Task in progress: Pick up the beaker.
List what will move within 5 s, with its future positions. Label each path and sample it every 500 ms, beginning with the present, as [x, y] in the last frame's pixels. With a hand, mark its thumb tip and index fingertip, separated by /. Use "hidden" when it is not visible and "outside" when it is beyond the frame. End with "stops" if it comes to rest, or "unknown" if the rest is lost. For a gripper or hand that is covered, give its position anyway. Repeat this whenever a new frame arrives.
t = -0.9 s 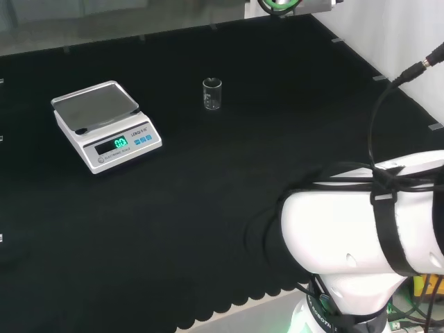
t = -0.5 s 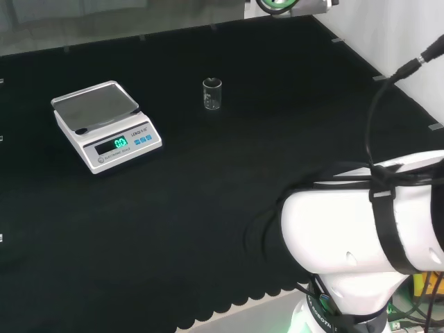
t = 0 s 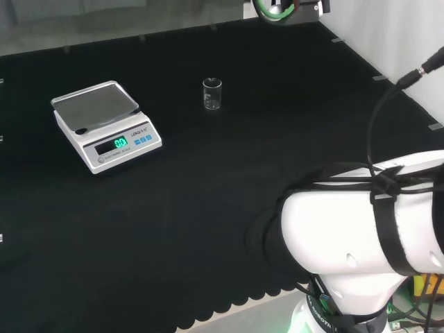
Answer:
white robot hand: outside outside [178, 3]/[238, 39] [174, 13]/[228, 47] [174, 28]/[225, 57] [179, 48]/[228, 72] [184, 58]/[231, 79] [188, 68]/[233, 86] [191, 78]/[235, 94] [191, 88]/[234, 101] [198, 99]/[234, 105]

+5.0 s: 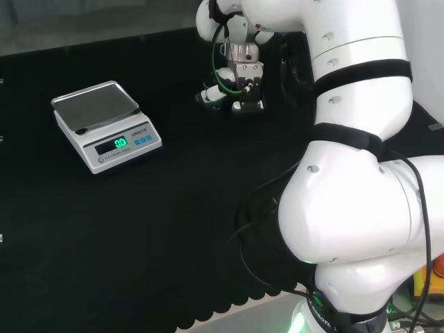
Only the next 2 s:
small glass beaker: [212, 94] [213, 95] [216, 79] [219, 63] [221, 46]
white robot hand: [198, 99]/[234, 105] [204, 102]/[230, 106] [209, 87]/[232, 87] [213, 71]/[235, 68] [218, 56]/[238, 49]

